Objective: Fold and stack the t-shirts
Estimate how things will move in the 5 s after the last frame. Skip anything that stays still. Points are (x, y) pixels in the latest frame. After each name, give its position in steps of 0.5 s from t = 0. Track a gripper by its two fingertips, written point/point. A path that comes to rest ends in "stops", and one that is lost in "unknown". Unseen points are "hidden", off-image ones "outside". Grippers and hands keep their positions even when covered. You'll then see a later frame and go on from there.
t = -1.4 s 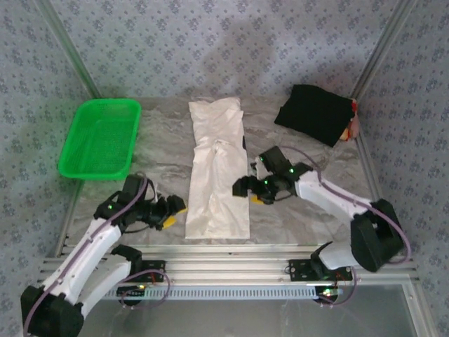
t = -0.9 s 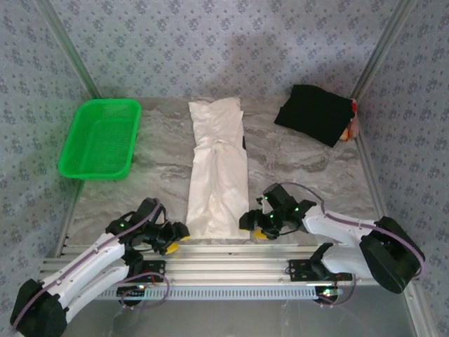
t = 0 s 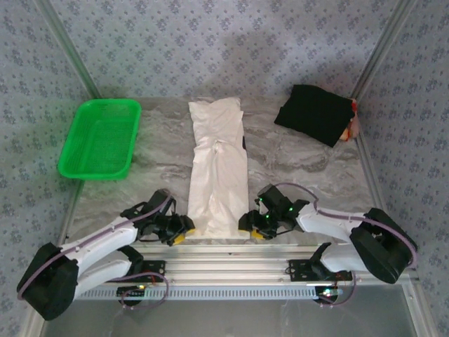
white t-shirt with black print: (217, 171) (217, 171) (216, 172) (215, 176) (215, 166) (214, 155) (214, 151) (213, 149) stops
robot's left gripper: (184, 238)/(193, 230) (192, 232)/(196, 229) (196, 226)/(196, 226) (189, 241)/(189, 241) (193, 220)/(193, 220) (191, 173)/(191, 173) (190, 156)/(190, 156) (191, 149)/(191, 149) (191, 140)/(195, 136) (185, 105)/(192, 96) (175, 164)/(185, 151)
robot's right gripper: (239, 230)/(251, 236) (241, 232)/(249, 235) (237, 232)/(238, 232) (243, 239)/(244, 239) (238, 221)/(239, 221) (237, 176)/(237, 176) (237, 157)/(238, 157) (237, 153)/(238, 154) (235, 146)/(240, 150) (245, 112)/(251, 120) (238, 177)/(248, 185)

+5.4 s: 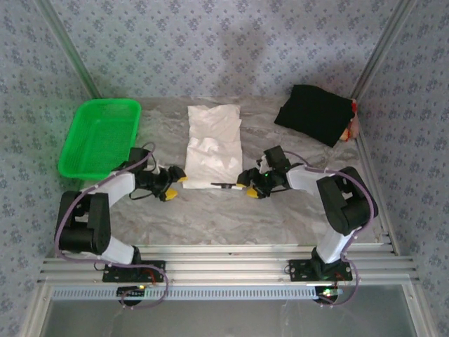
white t-shirt with black print: (213, 147) (213, 147) (212, 150) (209, 163) (208, 177) (207, 168) (206, 161) (206, 157) (206, 155) (207, 153) (207, 151)
robot's left gripper: (177, 192)/(186, 179) (183, 190)/(191, 178) (192, 180)/(193, 179) (184, 202)/(184, 201) (179, 213)/(179, 213) (178, 189)/(178, 189) (177, 168)/(177, 168) (178, 149)/(178, 149) (181, 139)/(182, 139) (184, 133)/(184, 133) (174, 106)/(182, 90)
robot's right gripper: (237, 185)/(246, 192) (233, 182)/(241, 189) (234, 183)/(235, 183) (235, 200)/(236, 200) (231, 217)/(232, 218) (230, 193)/(231, 193) (229, 165)/(230, 166) (232, 151)/(232, 151) (233, 143)/(234, 143) (234, 140)/(235, 141) (247, 111)/(252, 118)

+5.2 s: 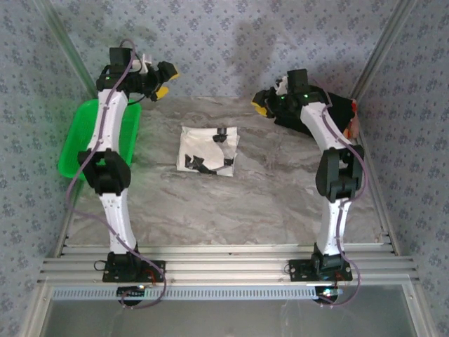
white t-shirt with black print: (208, 151) (208, 151) (208, 150) (208, 150) (208, 150) (208, 150) (206, 149) (205, 148) (242, 134) (283, 114) (284, 106)
robot's left gripper: (169, 90)/(178, 75) (190, 135)/(190, 135) (186, 123)/(189, 118) (156, 97)/(170, 81) (158, 142)/(171, 127) (173, 150)/(183, 137) (180, 153)/(189, 142) (177, 156)/(185, 146) (161, 124)/(171, 111) (149, 91)/(162, 78) (146, 100)/(160, 86)
robot's right gripper: (251, 103)/(256, 109) (222, 141)/(222, 141) (228, 128)/(231, 132) (246, 111)/(256, 121) (234, 152)/(248, 159) (222, 150)/(236, 156) (223, 151)/(236, 156) (225, 150)/(226, 150) (258, 124)/(259, 124) (295, 102)/(296, 103) (305, 91)/(305, 91)

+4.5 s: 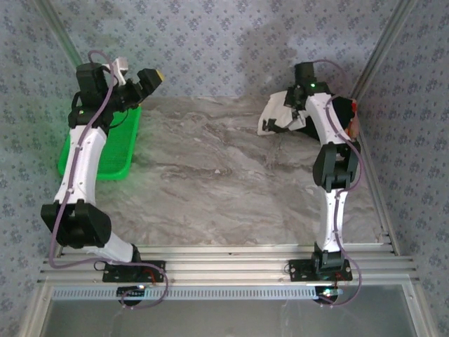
white t-shirt with black print: (283, 114) (284, 106) (285, 98) (265, 116) (254, 127) (255, 126) (257, 123) (259, 119) (276, 115) (295, 112) (308, 110)
robot's left gripper: (149, 91)/(162, 78) (146, 100)/(160, 86) (142, 106)/(156, 91) (148, 116)/(163, 101) (182, 123)/(198, 113) (182, 124)/(199, 113) (166, 114)/(182, 103) (164, 125)/(180, 114) (164, 126)/(180, 116) (162, 129)/(179, 119) (159, 132)/(177, 122)
robot's right gripper: (295, 103)/(295, 103) (304, 91)/(305, 91) (294, 81)/(295, 82) (275, 119)/(276, 119) (262, 132)/(269, 139) (280, 127)/(289, 137) (279, 127)/(285, 133) (281, 110)/(282, 110) (300, 99)/(301, 99) (324, 98)/(325, 98) (338, 93)/(338, 93)

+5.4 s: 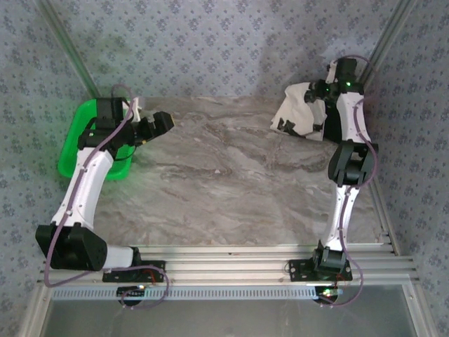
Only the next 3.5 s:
white t-shirt with black print: (301, 112) (297, 93) (316, 104) (320, 111) (323, 110) stops
green plastic basket: (100, 139) (100, 139) (100, 139) (100, 139) (100, 139) (101, 138) (103, 131) (104, 130)
robot's left gripper: (154, 133)/(172, 123) (152, 133)/(170, 123) (152, 133)/(170, 123) (152, 137)/(170, 127) (144, 145)/(162, 135) (125, 167)/(147, 159) (131, 167)/(153, 164) (132, 164)/(154, 163)
robot's right gripper: (319, 91)/(319, 91) (315, 76)/(316, 76) (340, 82)/(341, 82) (343, 96)/(360, 98) (334, 114)/(355, 124) (304, 180)/(329, 186) (304, 165)/(328, 168) (301, 161)/(325, 163)

